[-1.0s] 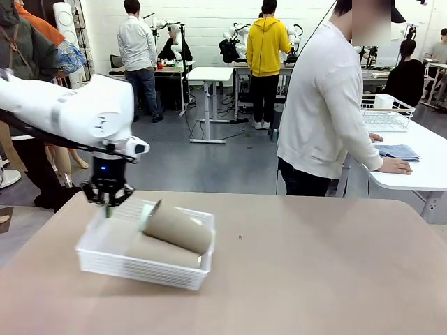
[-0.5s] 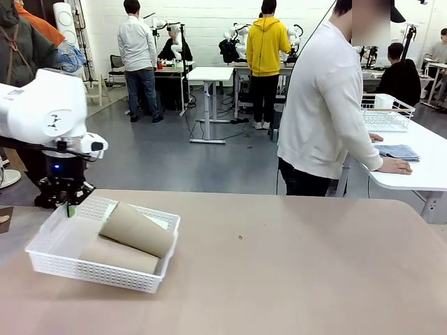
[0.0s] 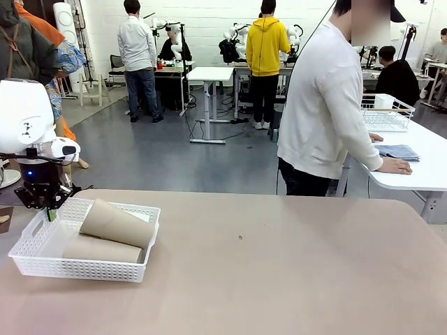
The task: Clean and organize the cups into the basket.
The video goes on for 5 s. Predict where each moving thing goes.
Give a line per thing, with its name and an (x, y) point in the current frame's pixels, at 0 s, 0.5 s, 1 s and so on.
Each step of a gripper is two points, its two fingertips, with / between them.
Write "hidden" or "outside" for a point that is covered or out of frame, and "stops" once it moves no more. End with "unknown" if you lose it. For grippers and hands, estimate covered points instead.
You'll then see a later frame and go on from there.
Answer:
robot's left gripper: (50, 219)/(48, 219) (64, 216)/(48, 214) (69, 214)/(50, 212) (77, 210)/(45, 208) (79, 198)/(45, 196) (97, 191)/(53, 187) (100, 199)/(56, 194) (100, 197)/(56, 193) (83, 179)/(49, 187) outside outside

